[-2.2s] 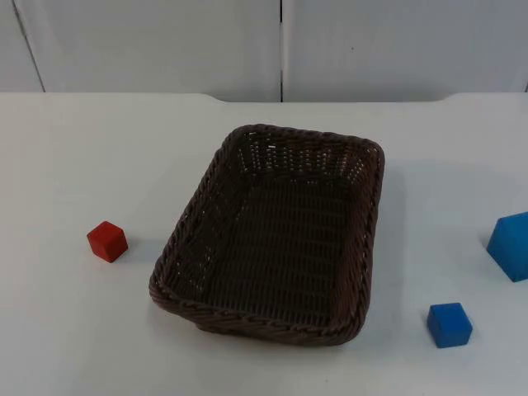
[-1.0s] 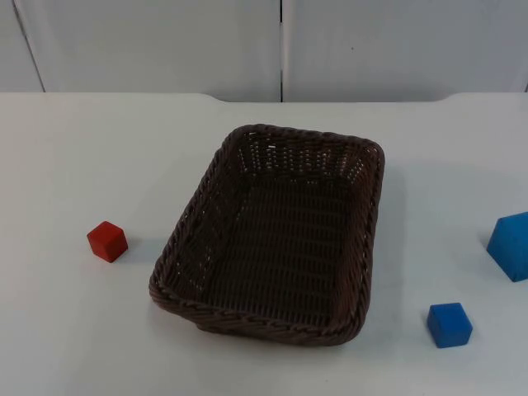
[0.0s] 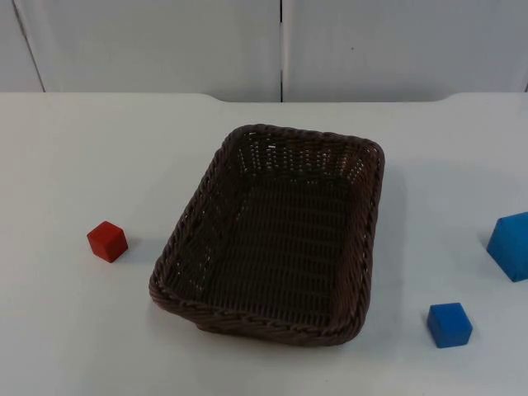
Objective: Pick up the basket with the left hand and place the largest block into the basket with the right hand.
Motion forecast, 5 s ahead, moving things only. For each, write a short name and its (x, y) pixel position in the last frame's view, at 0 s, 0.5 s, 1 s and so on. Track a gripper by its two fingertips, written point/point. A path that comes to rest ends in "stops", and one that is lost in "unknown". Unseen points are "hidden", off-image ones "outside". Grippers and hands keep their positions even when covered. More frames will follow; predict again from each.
robot's left gripper: outside outside outside outside outside outside outside/(62, 113) (94, 133)/(165, 140) (156, 152)/(222, 158) (175, 192)/(238, 194) (182, 235)/(243, 236)

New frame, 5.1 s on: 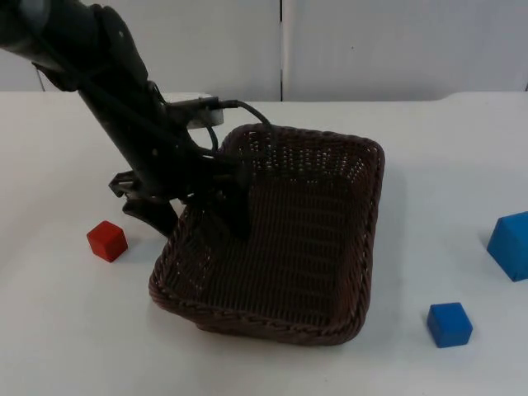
dark brown wicker basket: (273, 235) (274, 237) (278, 194) (282, 133) (276, 161) (269, 188) (257, 214) (244, 240) (237, 250) stops
robot's left gripper: (187, 237)/(241, 237) (221, 232)/(230, 232) (224, 178)/(233, 177) (223, 126)/(233, 124) (221, 142)/(231, 139) (206, 182)/(216, 180) (179, 238)/(190, 235) (163, 249)/(175, 245) stops

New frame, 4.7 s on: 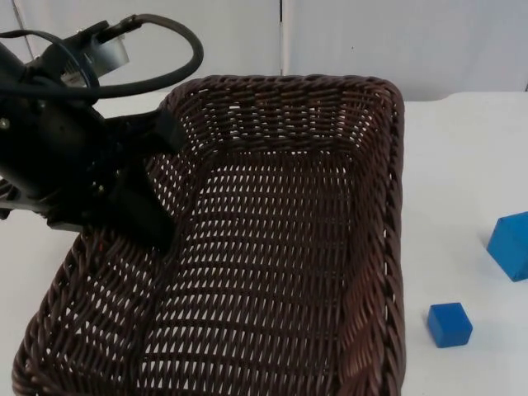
robot's right gripper: outside outside outside outside outside outside (515, 227)/outside (494, 266)/outside (502, 259)/outside outside outside

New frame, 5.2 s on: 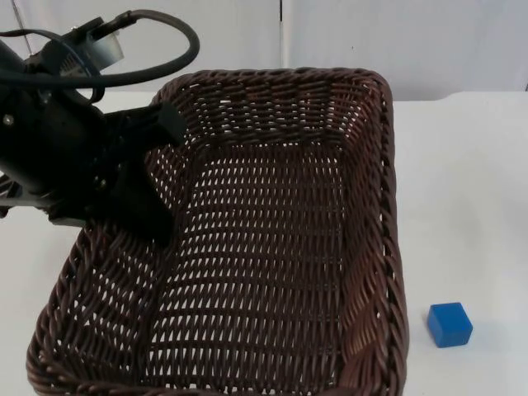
dark brown wicker basket: (234, 239) (234, 239) (234, 239) (233, 239) (233, 240) (233, 239) (228, 242) (223, 245) (219, 242) (222, 229) (231, 215)
large blue cube: hidden hidden (523, 7) (373, 0) (325, 58) (307, 137) (298, 164) (290, 177) (286, 175) (282, 160) (281, 151)
robot's left gripper: (159, 241)/(171, 237) (159, 241)/(171, 237) (159, 240)/(171, 236) (158, 240)/(170, 237) (158, 241)/(170, 237) (157, 239)/(169, 236) (154, 243)/(166, 240) (153, 243)/(165, 240) (149, 240)/(161, 237) (150, 228)/(161, 225) (153, 200)/(164, 198)
robot's right gripper: outside outside (512, 7)/outside outside (290, 67)/(328, 48) (272, 162)/(306, 139) (267, 130)/(317, 100) (345, 15)/outside (441, 13)/outside (446, 4)/outside outside

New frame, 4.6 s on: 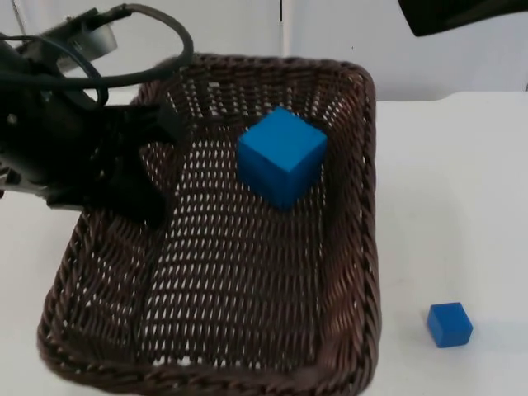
dark brown wicker basket: (224, 226) (233, 212) (269, 211) (278, 210) (287, 210) stops
large blue cube: (281, 157) (281, 150) (309, 174) (312, 177) stops
robot's left gripper: (149, 219)/(161, 216) (160, 205)/(171, 203) (210, 210)/(219, 208) (228, 205)/(236, 203) (207, 205)/(257, 193) (173, 163)/(235, 159) (164, 135)/(231, 129) (118, 148)/(194, 144) (39, 123)/(131, 119) outside/(31, 23) outside
robot's right gripper: (446, 3)/outside outside outside outside outside outside outside outside outside outside outside

